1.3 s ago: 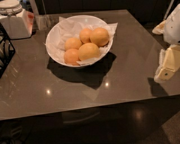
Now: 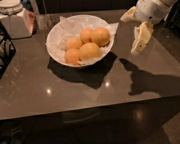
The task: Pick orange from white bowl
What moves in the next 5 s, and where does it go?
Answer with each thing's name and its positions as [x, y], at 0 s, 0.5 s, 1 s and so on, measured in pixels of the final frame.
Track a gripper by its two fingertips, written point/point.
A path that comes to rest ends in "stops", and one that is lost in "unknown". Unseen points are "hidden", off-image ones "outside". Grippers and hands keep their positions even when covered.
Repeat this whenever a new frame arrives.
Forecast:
large orange: [100, 37] [100, 37] [100, 37] [100, 37] [100, 37] [100, 37] [100, 37] [99, 37] [99, 36] [100, 33] [103, 30]
robot gripper: [121, 19]/[134, 53] [116, 17]/[128, 50] [111, 16]/[122, 47] [109, 16]/[118, 45] [107, 22]/[112, 41] [103, 25]/[108, 43] [98, 27]/[104, 44] [94, 29]/[101, 45] [96, 29]/[100, 45] [97, 26]/[100, 43] [101, 22]/[105, 42]

